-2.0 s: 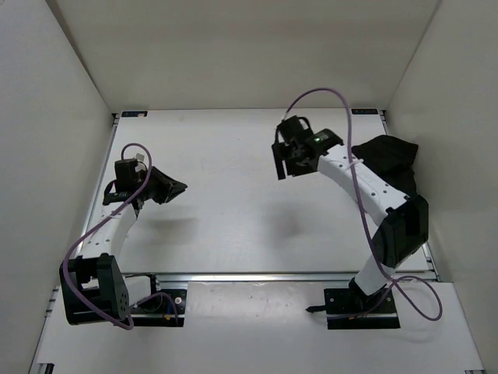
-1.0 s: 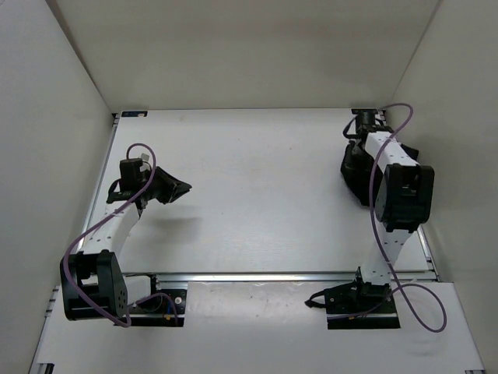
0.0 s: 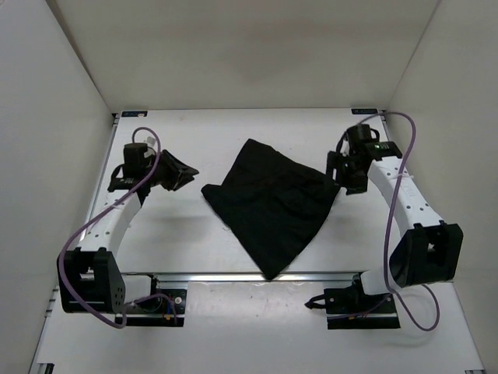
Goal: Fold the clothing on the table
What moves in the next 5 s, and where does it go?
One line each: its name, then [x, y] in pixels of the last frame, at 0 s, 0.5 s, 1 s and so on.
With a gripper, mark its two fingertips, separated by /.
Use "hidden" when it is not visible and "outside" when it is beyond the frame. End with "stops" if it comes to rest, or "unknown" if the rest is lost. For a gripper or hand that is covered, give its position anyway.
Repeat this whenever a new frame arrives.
black pleated skirt: [272, 204] [272, 204] [270, 205] [264, 206] [257, 211] [255, 213] [236, 229] [234, 226] [234, 194] [243, 158] [249, 156]
robot's left gripper: [195, 177]/[199, 170] [200, 199]/[211, 188] [210, 196]/[212, 194] [199, 205]/[199, 205] [194, 219]/[194, 219] [194, 216]/[194, 216] [198, 178]/[198, 178] [202, 185]/[202, 185] [203, 168]/[203, 168] [192, 120]/[192, 120] [188, 100]/[188, 100]
robot's right gripper: [324, 189]/[343, 192] [267, 191]/[282, 188] [267, 179]/[282, 176] [266, 155]/[281, 154] [243, 156]/[257, 153] [248, 166]/[248, 166] [272, 172]/[288, 170] [282, 178]/[295, 177] [288, 172]/[288, 172] [318, 97]/[318, 97] [321, 116]/[321, 116]

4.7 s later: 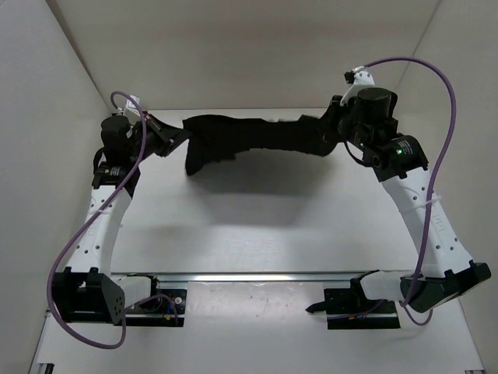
black pleated skirt: [251, 139] [248, 172] [249, 158] [251, 167] [254, 180] [253, 182] [255, 200] [267, 192] [268, 189] [268, 187] [284, 190]
robot's left gripper: [191, 128]/[191, 128] [196, 99]/[196, 99] [196, 98]/[196, 98] [196, 217]/[207, 208] [202, 234]/[216, 226] [210, 215]/[210, 215] [201, 245]/[202, 244] [210, 175]/[216, 170] [192, 197]/[201, 189] [207, 206]/[211, 201] [222, 221]/[225, 218]
robot's right gripper: [318, 124]/[318, 124] [310, 106]/[310, 106] [313, 98]/[313, 98] [306, 213]/[319, 214] [303, 221]/[317, 224] [302, 217]/[302, 217] [306, 241]/[306, 241] [320, 175]/[327, 178] [321, 203]/[337, 212] [317, 211]/[319, 213] [347, 212]/[347, 212]

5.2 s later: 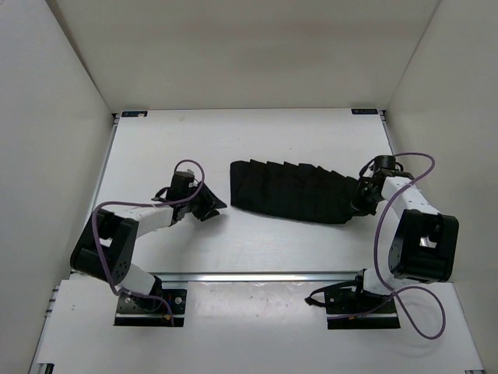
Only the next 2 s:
black pleated skirt: [293, 192] [298, 193] [291, 198] [272, 199] [265, 204]
robot's left gripper: [218, 213]/[226, 205] [239, 202]/[239, 201] [242, 219]/[242, 219] [241, 218]/[241, 218] [234, 223]/[238, 219]
robot's right gripper: [348, 214]/[348, 214] [348, 218]/[348, 218] [335, 187]/[335, 187] [255, 209]/[255, 209] [240, 208]/[243, 207]

